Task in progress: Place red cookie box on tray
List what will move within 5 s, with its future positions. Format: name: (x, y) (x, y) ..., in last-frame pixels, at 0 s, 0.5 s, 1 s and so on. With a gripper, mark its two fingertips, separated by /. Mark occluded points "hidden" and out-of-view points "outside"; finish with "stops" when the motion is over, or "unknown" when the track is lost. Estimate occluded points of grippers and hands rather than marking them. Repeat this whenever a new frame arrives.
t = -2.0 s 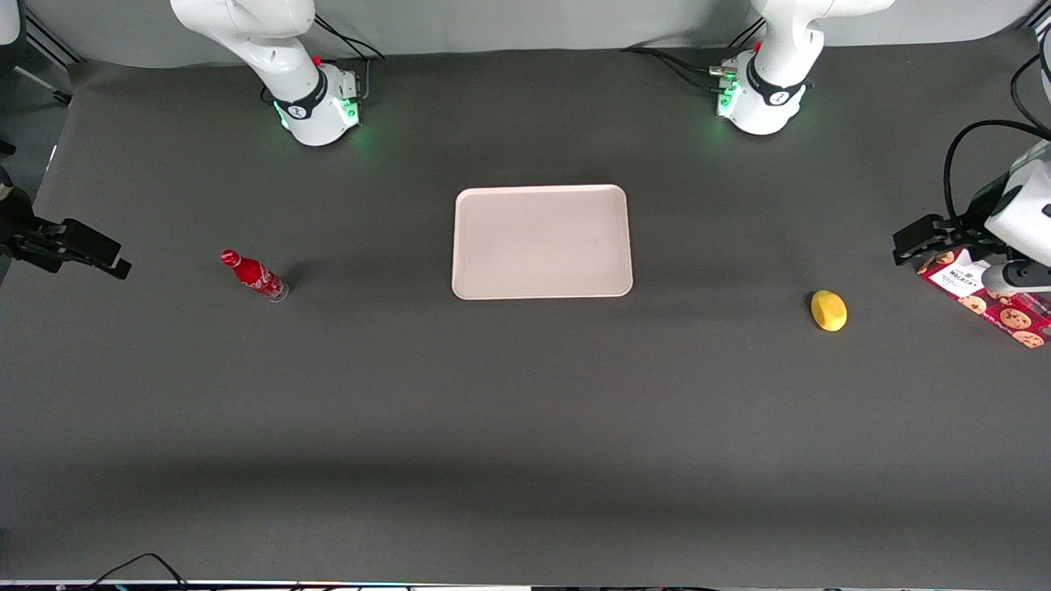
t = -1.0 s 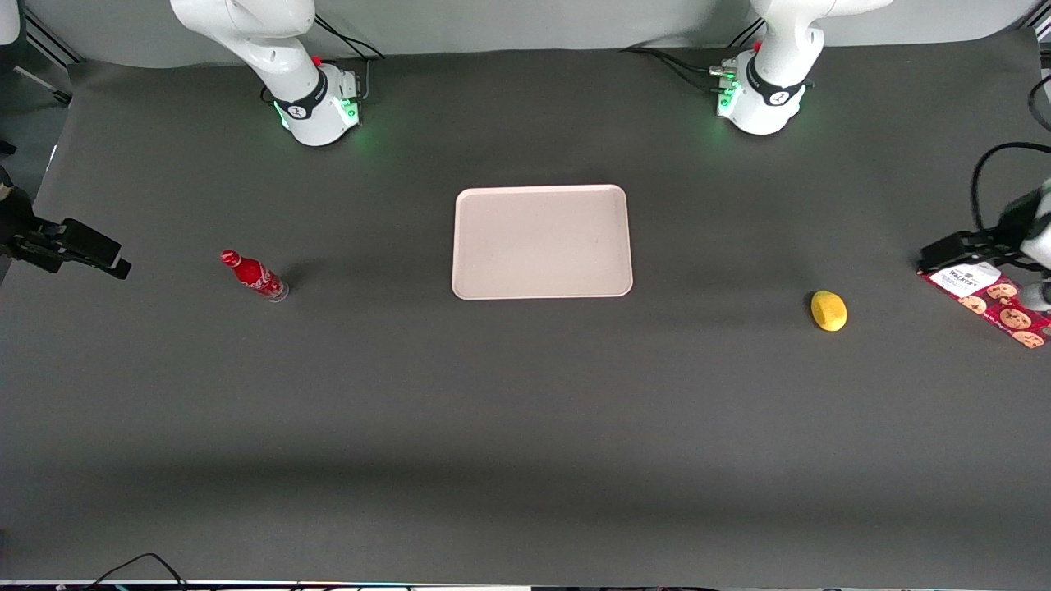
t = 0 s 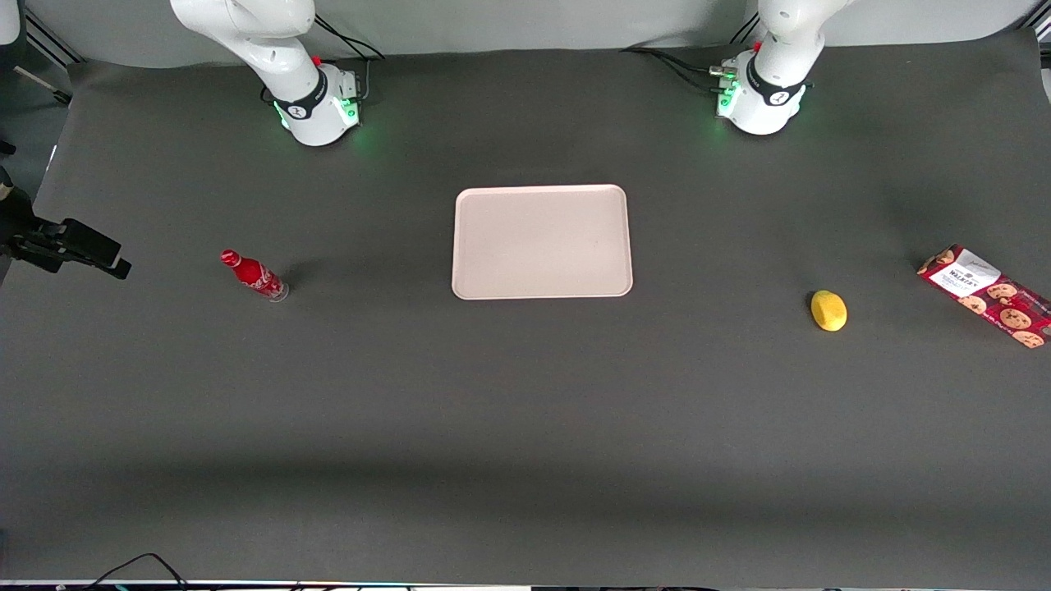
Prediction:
red cookie box: (990, 297) (990, 297) (990, 297) (990, 297) (989, 300) (1019, 297) (1049, 291) (1032, 278) (904, 282) (802, 256) (700, 230)
gripper: outside (1019, 311)/outside (1000, 310)/(1031, 283) (985, 309)/(1009, 287) (986, 306)/(995, 299) (1010, 319)/(1015, 315) outside (1049, 281)/outside (893, 291)/(901, 291) (780, 259)/(788, 259) (665, 225)/(672, 225)

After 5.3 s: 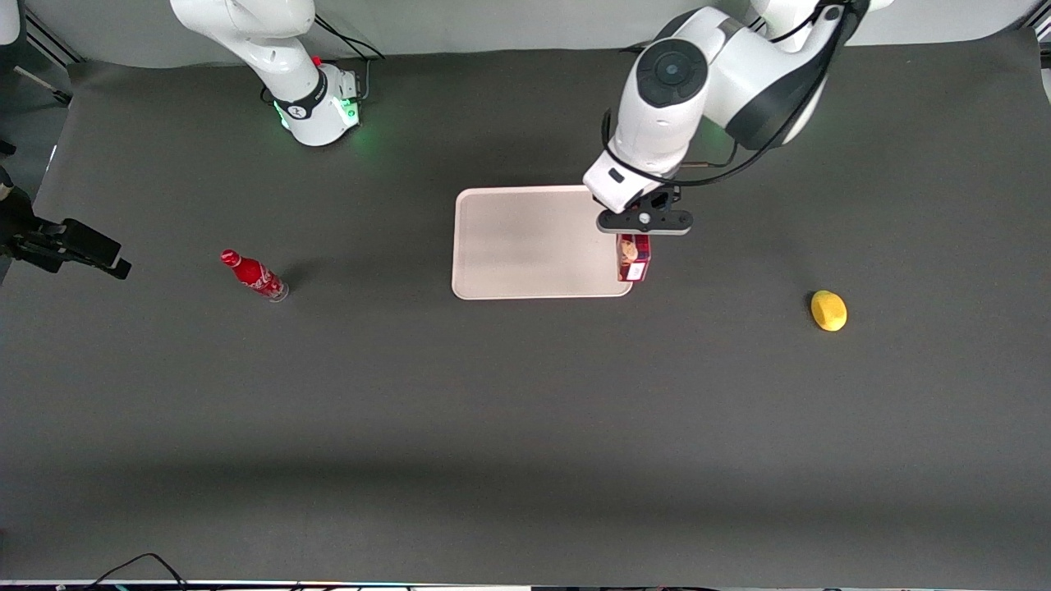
red cookie box: (631, 212) (617, 220) (609, 230) (603, 233) stops
gripper: (626, 214)/(633, 215) (612, 222)/(617, 222) (605, 236)/(610, 236) (599, 238)/(604, 238) (595, 242)/(600, 242) (591, 243)/(602, 243) (576, 244)/(617, 242) (585, 256)/(629, 251) (626, 241)/(677, 242) (808, 217)/(874, 218) (863, 223)/(933, 219)

